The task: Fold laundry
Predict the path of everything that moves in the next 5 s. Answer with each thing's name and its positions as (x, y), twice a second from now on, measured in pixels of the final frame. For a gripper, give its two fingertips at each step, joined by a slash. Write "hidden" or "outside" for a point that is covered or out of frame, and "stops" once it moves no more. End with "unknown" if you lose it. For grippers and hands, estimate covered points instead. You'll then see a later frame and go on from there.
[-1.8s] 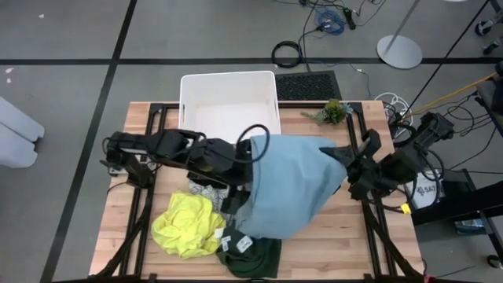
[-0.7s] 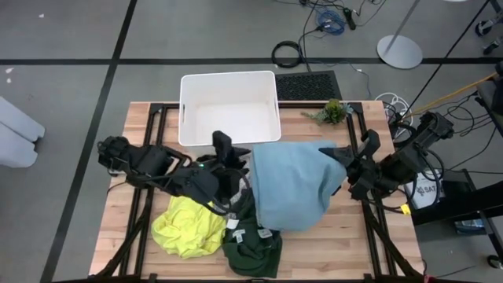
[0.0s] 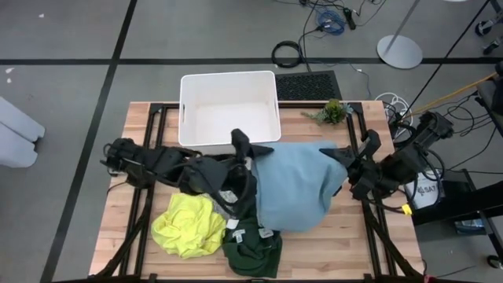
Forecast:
light blue garment: (298, 184) (324, 181) (337, 192) (336, 206) (336, 184) (328, 167) (321, 164) (317, 161) (309, 159) (306, 161) (305, 164)
robot's left gripper: (275, 146)/(275, 164) (309, 148)/(309, 149) (323, 161)/(323, 162) (317, 190)/(317, 192) (328, 138)/(328, 139) (316, 132)/(316, 133) (314, 122)/(314, 123) (312, 117)/(312, 118) (303, 114)/(303, 115) (300, 119)/(300, 120) (300, 121)/(300, 122)
robot's right gripper: (321, 151)/(321, 151) (349, 143)/(350, 143) (378, 151)/(378, 151) (355, 177)/(355, 176) (364, 138)/(364, 138) (349, 136)/(349, 136) (350, 125)/(352, 122) (345, 140)/(350, 128) (351, 162)/(349, 143) (346, 154)/(351, 135) (348, 159)/(357, 135)

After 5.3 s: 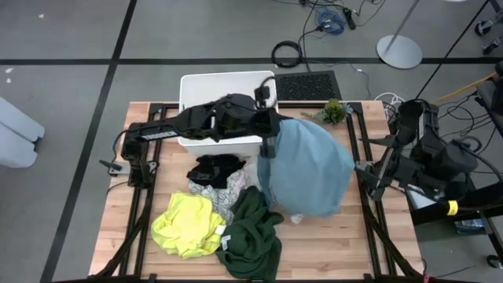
light blue garment: (305, 166) (289, 153) (290, 154) (291, 162) (288, 166) (292, 165) (305, 174) (319, 175) (334, 169) (343, 156) (340, 125)
robot's left gripper: (291, 115)/(291, 116) (282, 112)/(282, 113) (282, 112)/(282, 113) (285, 131)/(285, 132) (284, 135)/(284, 136) (280, 130)/(280, 140) (270, 109)/(272, 122) (306, 117)/(309, 127) (329, 171)/(329, 181) (322, 210)/(320, 219) (267, 185)/(268, 194)
robot's right gripper: (349, 165)/(358, 141) (341, 148)/(353, 128) (347, 160)/(348, 133) (317, 152)/(313, 126) (296, 159)/(292, 139) (302, 141)/(302, 140) (328, 150)/(328, 149) (341, 150)/(340, 150) (357, 110)/(357, 110) (363, 81)/(363, 81) (357, 83)/(358, 83)

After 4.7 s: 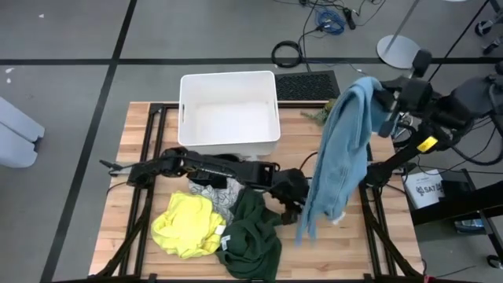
light blue garment: (344, 149) (336, 108) (332, 162) (338, 173) (352, 181) (346, 196) (321, 167) (323, 159) (329, 185) (330, 192) (325, 170)
robot's left gripper: (302, 204)/(302, 213) (264, 175)/(264, 185) (243, 133)/(247, 144) (236, 121)/(239, 133) (238, 119)/(241, 130) (238, 112)/(241, 123) (239, 114)/(242, 126) stops
robot's right gripper: (361, 82)/(361, 82) (355, 86)/(355, 85) (343, 133)/(343, 132) (370, 120)/(370, 119) (376, 172)/(376, 171) (355, 163)/(355, 162) (335, 132)/(335, 131) (328, 146)/(328, 145) (356, 160)/(356, 160) (336, 146)/(336, 145) (333, 133)/(333, 133)

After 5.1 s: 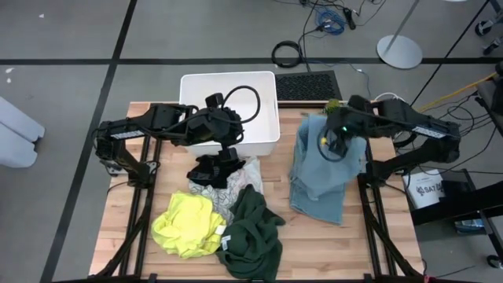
light blue garment: (324, 166) (324, 163) (324, 159) (324, 163) (324, 169) (325, 170) (325, 168) (322, 177) (321, 184) (320, 195) (319, 200)
robot's left gripper: (240, 118)/(243, 129) (281, 173)/(278, 185) (315, 181)/(319, 191) (320, 158)/(325, 165) (316, 150)/(321, 156) (324, 166)/(326, 174) (290, 168)/(291, 177) (241, 146)/(245, 155) (239, 151)/(244, 160) stops
robot's right gripper: (334, 125)/(334, 124) (337, 109)/(337, 109) (334, 113)/(335, 113) (332, 123)/(332, 122) (331, 152)/(331, 151) (331, 143)/(331, 143) (332, 135)/(332, 135) (330, 155)/(330, 155) (317, 196)/(317, 196) (318, 216)/(319, 216) (319, 237)/(318, 226)

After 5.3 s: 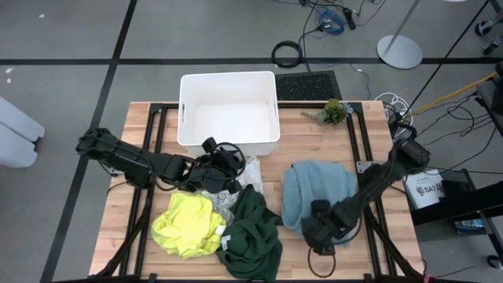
light blue garment: (319, 200) (319, 200) (318, 200) (319, 194) (305, 192) (272, 158) (240, 105) (220, 77) (203, 92) (199, 108) (217, 113)
robot's left gripper: (239, 150)/(245, 159) (240, 151)/(245, 160) (240, 151)/(245, 160) (240, 150)/(245, 160) (238, 147)/(243, 157) (212, 134)/(218, 145) (197, 150)/(203, 159) (195, 162)/(200, 171) (192, 166)/(197, 176) (188, 160)/(194, 169) (187, 158)/(193, 168)
robot's right gripper: (316, 239)/(314, 224) (314, 240)/(313, 224) (313, 230)/(313, 224) (314, 215)/(314, 214) (307, 195)/(307, 194) (299, 153)/(299, 152) (258, 85)/(259, 84) (222, 65)/(223, 65) (194, 86)/(194, 86) (197, 87)/(197, 87) (210, 102)/(211, 102)

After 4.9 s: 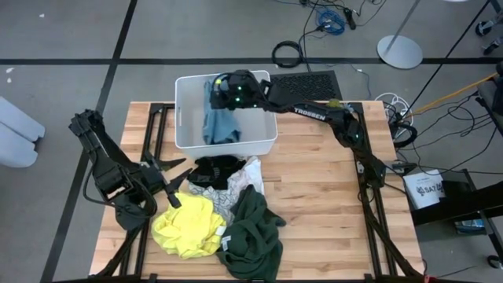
light blue garment: (221, 112) (208, 115) (233, 121) (237, 121) (241, 121) stops
robot's left gripper: (188, 159)/(194, 168) (186, 156)/(192, 165) (185, 155)/(191, 164) (185, 155)/(191, 164) (185, 154)/(191, 164) (185, 154)/(191, 164) (185, 154)/(191, 163) (187, 151)/(194, 160) (197, 162)/(202, 172) (219, 195)/(220, 206) (238, 220)/(236, 232)
robot's right gripper: (212, 100)/(212, 100) (211, 100)/(211, 100) (242, 110)/(248, 107) (245, 106)/(253, 100) (244, 106)/(246, 103) (239, 127)/(239, 127) (238, 117)/(238, 117) (252, 112)/(252, 110) (301, 181)/(300, 174) (307, 227)/(307, 219) (286, 253)/(286, 246)

